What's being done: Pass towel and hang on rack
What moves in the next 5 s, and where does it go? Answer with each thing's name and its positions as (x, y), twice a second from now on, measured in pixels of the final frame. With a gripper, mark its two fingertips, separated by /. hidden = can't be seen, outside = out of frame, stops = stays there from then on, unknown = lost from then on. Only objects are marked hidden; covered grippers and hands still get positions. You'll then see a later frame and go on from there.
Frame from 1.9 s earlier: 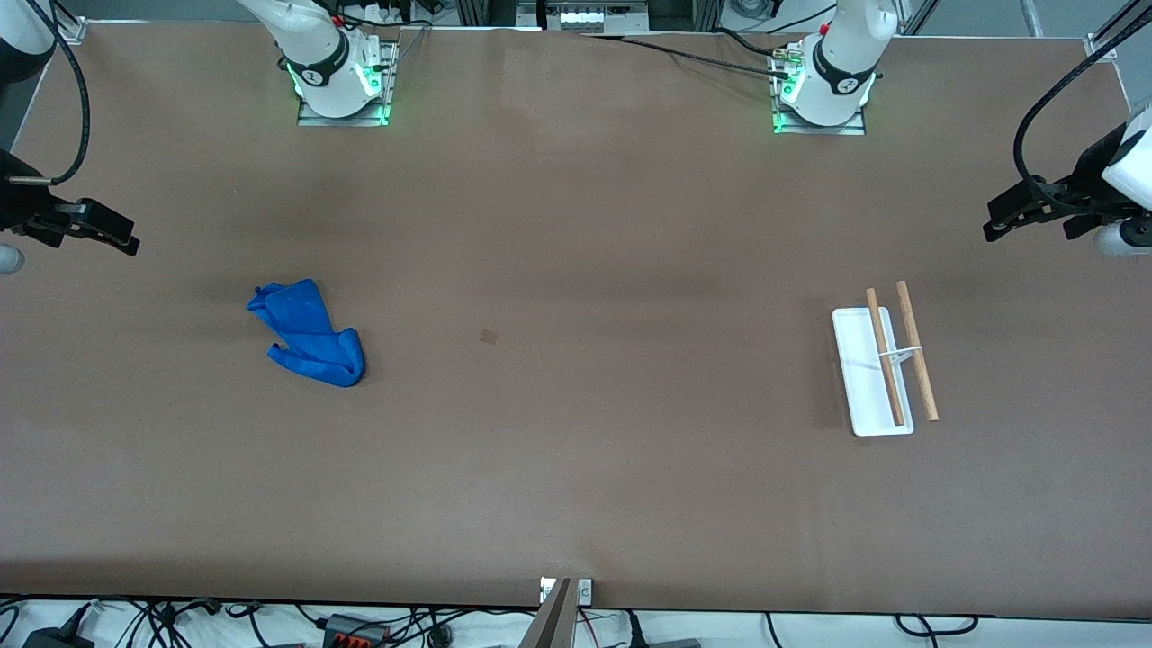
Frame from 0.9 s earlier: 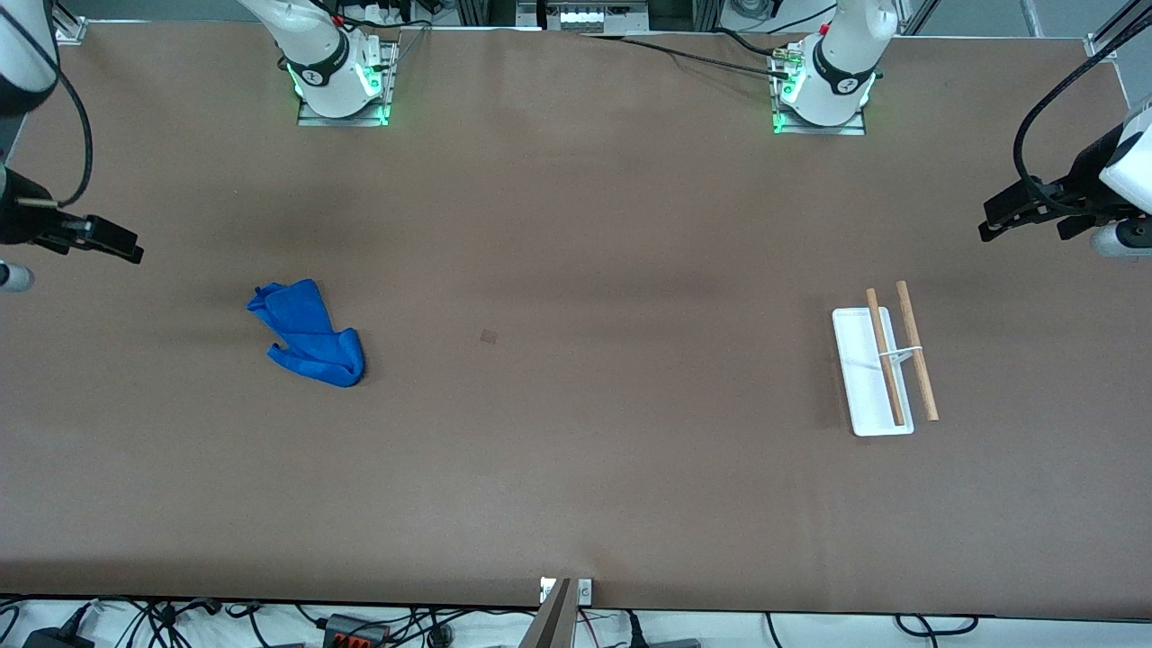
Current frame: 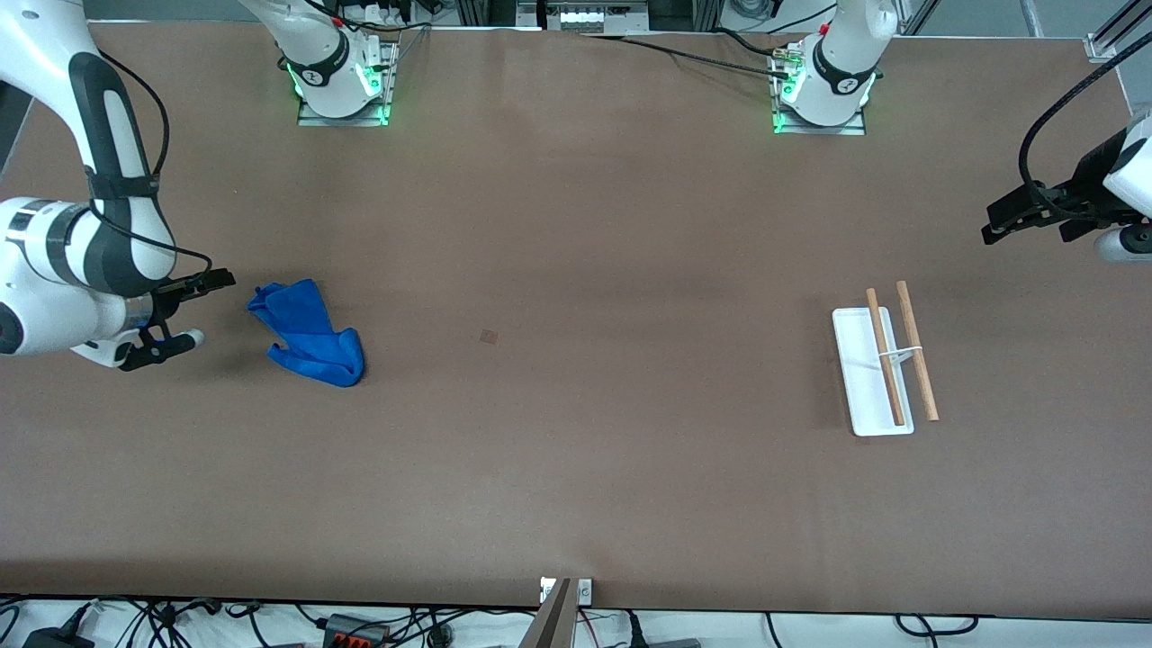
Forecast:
blue towel: (310, 335) (310, 335) (310, 335) (310, 335) (310, 335) (312, 335) (313, 335) (283, 340) (358, 354) (544, 282) (605, 307)
robot's left gripper: (985, 238)/(1057, 236) (1002, 240)/(1072, 236) (1000, 238)/(1069, 234) (999, 238)/(1069, 233) (997, 233)/(1066, 230) (991, 232)/(1060, 229) (993, 229)/(1061, 225) (1005, 230)/(1071, 225) (991, 237)/(1057, 233) (915, 265)/(966, 269) (852, 274)/(891, 302)
robot's right gripper: (184, 294)/(229, 278) (213, 300)/(247, 271) (231, 306)/(261, 271) (239, 315)/(265, 280) (246, 316)/(268, 284) (255, 307)/(264, 293) (260, 301)/(260, 300) (224, 308)/(224, 307) (304, 307)/(305, 306) (518, 232)/(519, 232) (619, 224)/(621, 223)

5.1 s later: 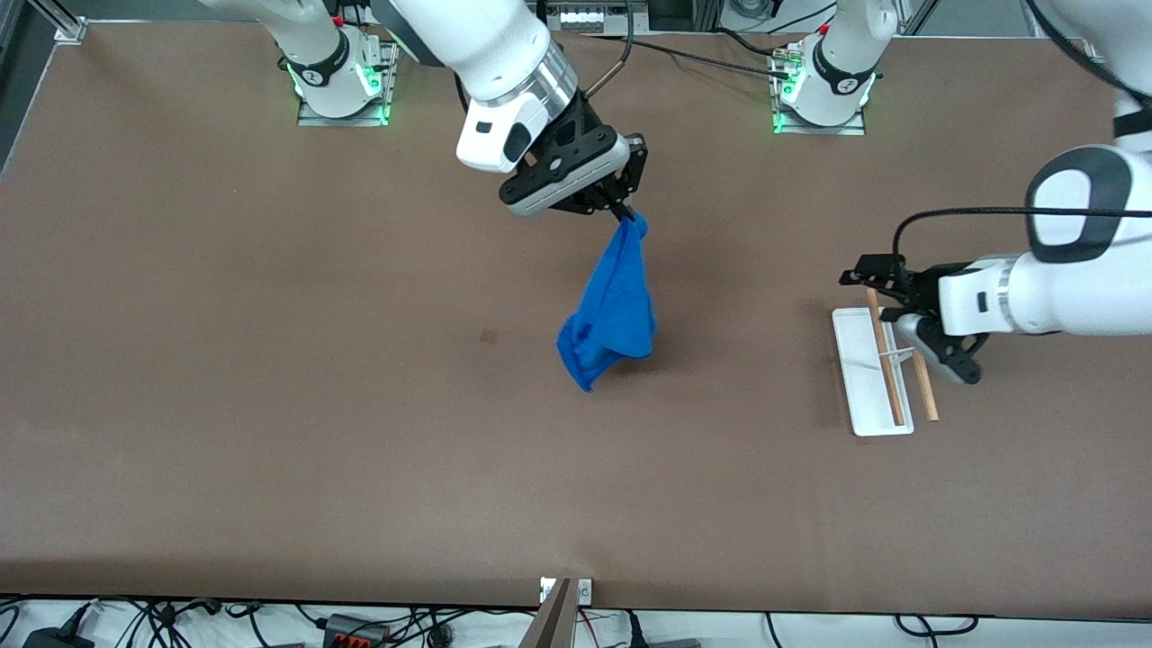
blue towel: (610, 315) (630, 254) (642, 300) (632, 290) (628, 281) (629, 279) (659, 289) (705, 302) (750, 314) (794, 324) (837, 332)
robot's left gripper: (841, 279)/(876, 314) (763, 289)/(773, 341) (716, 272)/(715, 327) (676, 266)/(673, 322) (664, 256)/(658, 309) (653, 255)/(648, 307) (642, 265)/(638, 294) (651, 290)/(651, 291) (740, 286)/(740, 287) (830, 285)/(830, 287) (896, 294)/(897, 295)
robot's right gripper: (628, 220)/(629, 219) (651, 218)/(652, 218) (653, 217)/(654, 216) (653, 216)/(655, 216) (653, 216)/(655, 216) (654, 217)/(655, 216) (654, 218)/(655, 218) (647, 221)/(660, 216) (577, 222)/(638, 199) (418, 251)/(491, 246) (291, 295)/(358, 307)

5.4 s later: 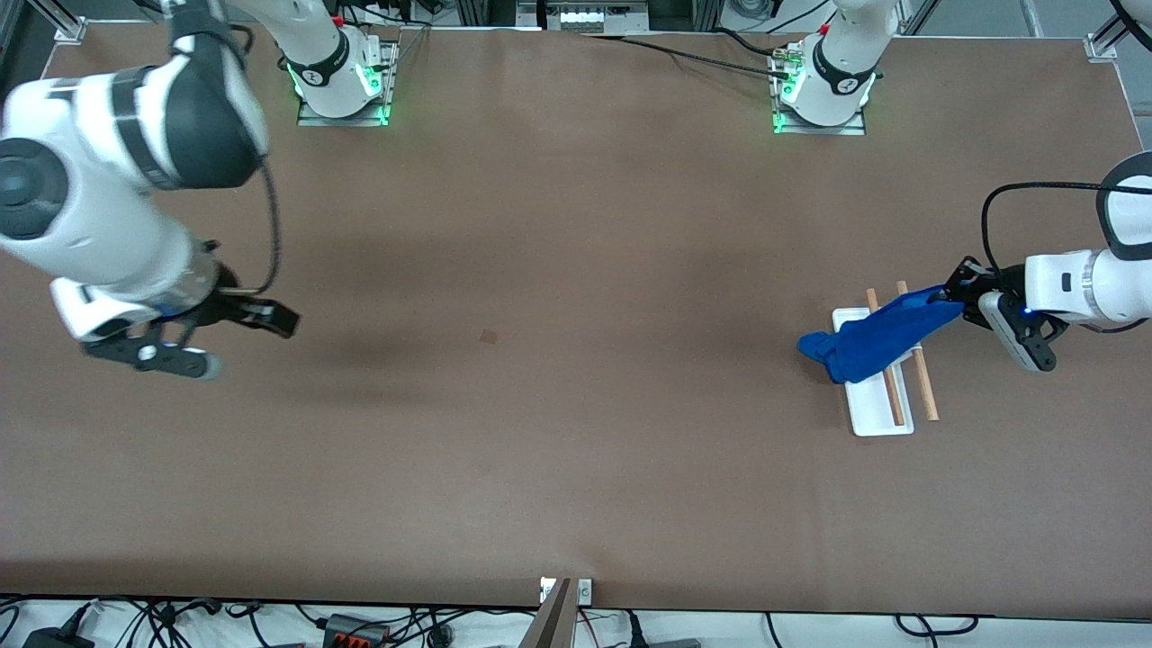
robot's left gripper: (930, 300)/(931, 301) (968, 321)/(969, 322) (957, 337)/(958, 338) (950, 344)/(951, 346) (936, 335)/(951, 362) (987, 314)/(1012, 355) (1034, 277)/(1070, 313) (993, 260)/(1045, 288) (991, 256)/(1051, 276) (969, 246)/(1042, 250) (972, 234)/(1044, 233)
robot's right gripper: (218, 316)/(283, 331) (66, 312)/(134, 325) (33, 300)/(106, 308) (54, 281)/(125, 288) (70, 257)/(138, 263) (60, 255)/(130, 260) (60, 256)/(132, 259) (59, 256)/(131, 259) (69, 248)/(140, 250) (71, 243)/(142, 245) (79, 242)/(150, 243)

